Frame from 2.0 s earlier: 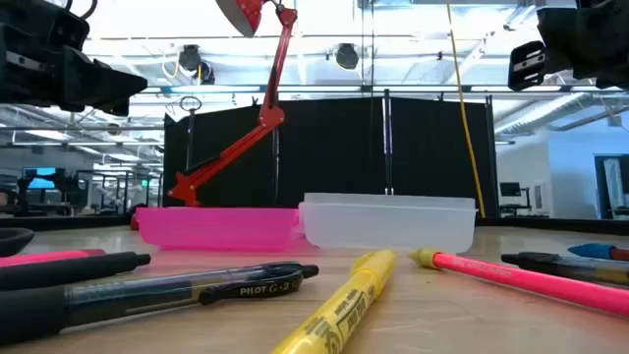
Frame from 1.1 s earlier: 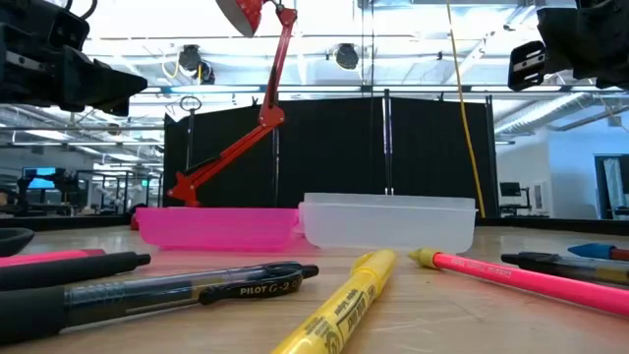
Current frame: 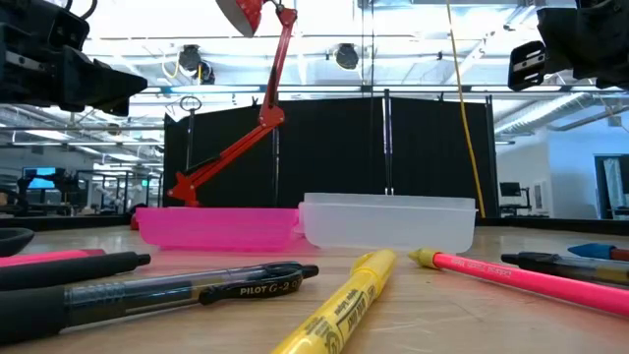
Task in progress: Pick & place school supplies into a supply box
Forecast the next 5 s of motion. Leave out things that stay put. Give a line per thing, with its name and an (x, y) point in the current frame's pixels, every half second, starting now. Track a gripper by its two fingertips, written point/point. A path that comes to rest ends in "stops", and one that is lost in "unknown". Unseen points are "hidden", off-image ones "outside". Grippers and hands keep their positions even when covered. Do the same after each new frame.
robot's left gripper: (145, 83)/(143, 82) (145, 83)/(143, 82) (145, 83)/(143, 82) (147, 65)/(144, 63) (157, 75)/(156, 72) (165, 96)/(165, 96) (119, 58)/(119, 57) outside/(21, 154) outside/(28, 153) outside/(2, 183) outside

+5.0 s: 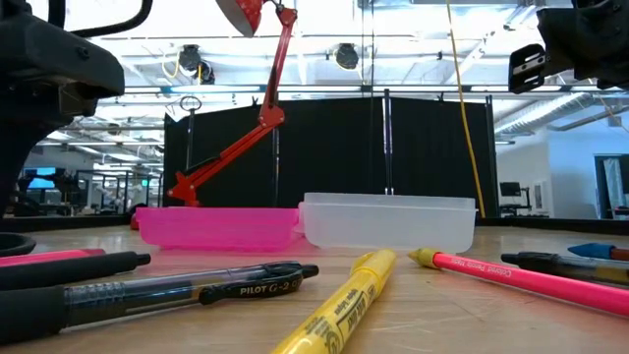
pink and black scissors: (10, 245) (20, 245) (57, 183) (95, 122) (203, 82) (379, 94) (394, 153) (389, 174) (378, 201) (371, 209) (370, 209)
robot's left gripper: outside outside outside (69, 187)/(83, 182) (303, 91)/(311, 81) (380, 114)/(389, 108) (400, 171)/(409, 166) (376, 200)/(386, 197) (370, 228)/(388, 223) (366, 209)/(397, 199) (359, 192)/(380, 185)
robot's right gripper: (543, 44)/(543, 44) (543, 46)/(543, 46) (543, 52)/(543, 52) (543, 55)/(543, 55) (543, 66)/(543, 66) (543, 70)/(543, 70) (542, 64)/(542, 64) stops

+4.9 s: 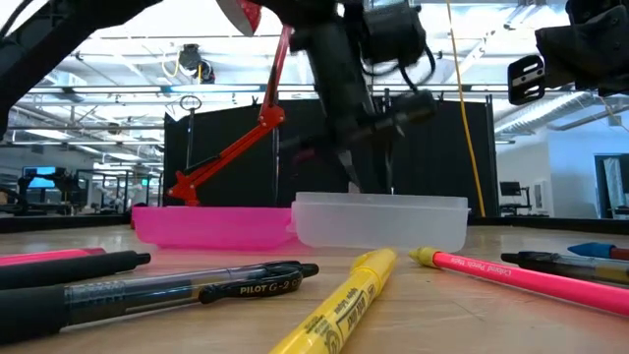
robot's left gripper: (364, 201)/(386, 195) (359, 177)/(381, 168) (351, 185)/(373, 178) (342, 203)/(363, 199) (342, 206)/(363, 202) (353, 211)/(376, 205) (362, 226)/(383, 221) (383, 218)/(385, 218) (376, 219)/(379, 219) (374, 220)/(384, 218) (365, 211)/(388, 206)

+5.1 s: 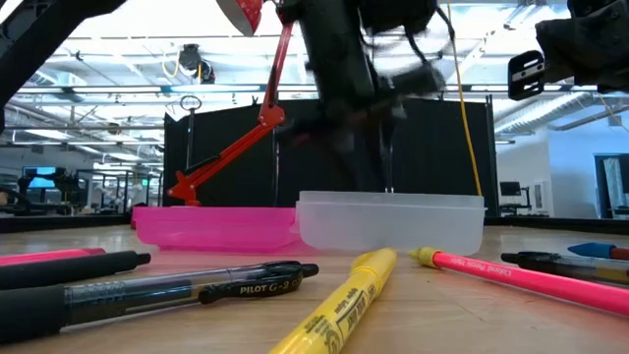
red pencil with blue eraser cap: (609, 253) (609, 253) (609, 253) (609, 253) (609, 253) (609, 253) (609, 253) (609, 253) (609, 253) (611, 253) (603, 216)
robot's left gripper: (365, 185)/(386, 179) outside outside (127, 33)/(127, 33) (93, 64)/(93, 64) (144, 62)/(142, 61) (148, 59)/(148, 59) (146, 77)/(145, 76) (146, 78)/(145, 76) (145, 86)/(143, 85) (145, 86)/(143, 85)
robot's right gripper: (542, 56)/(542, 56) (543, 61)/(543, 61) (541, 33)/(541, 33) (517, 47)/(517, 47) (473, 104)/(473, 104) (512, 93)/(512, 93) (564, 178)/(564, 178) (574, 219)/(601, 219) (594, 274)/(627, 271) outside outside

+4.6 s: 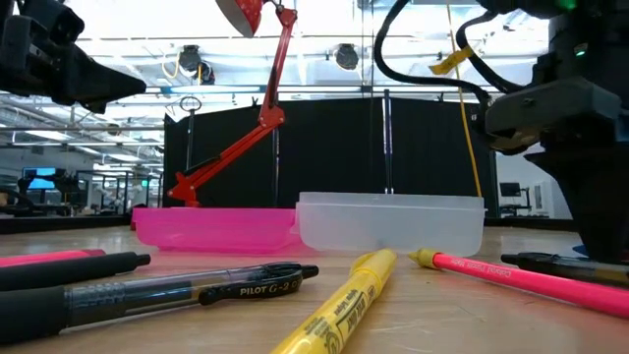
red pencil with blue eraser cap: (611, 253) (601, 207) (558, 152) (410, 100) (385, 188) hidden hidden hidden hidden hidden hidden
robot's right gripper: outside outside (506, 143)/(509, 145) (361, 122)/(363, 124) (361, 189)/(363, 191) (363, 212)/(365, 213) (367, 215)/(376, 220) (337, 192)/(347, 200) (344, 198)/(350, 202) (377, 113)/(377, 113) (424, 33)/(424, 33)

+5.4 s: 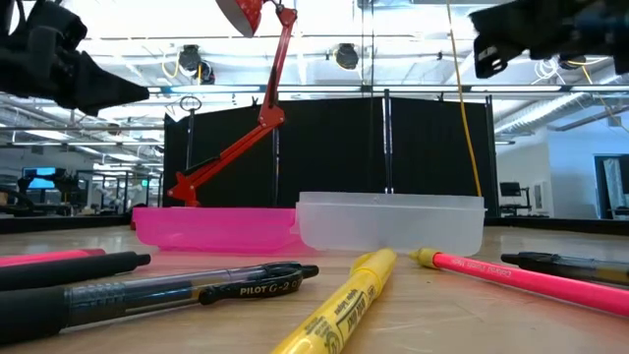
pink highlighter: (47, 259) (47, 259) (47, 259) (47, 259) (47, 259) (47, 259) (47, 259) (40, 259) (20, 258) stops
robot's left gripper: (149, 95)/(149, 93) (149, 101)/(148, 99) (146, 113)/(146, 110) (148, 124)/(148, 121) (155, 133)/(155, 133) (88, 140)/(88, 140) (49, 195)/(60, 190) (31, 250)/(44, 257) outside outside outside
robot's right gripper: (471, 18)/(471, 18) (493, 25)/(493, 25) (496, 70)/(496, 70) (524, 48)/(524, 48) (524, 38)/(524, 38) (524, 25)/(524, 25) (524, 23)/(524, 23) (524, 24)/(524, 24) stops

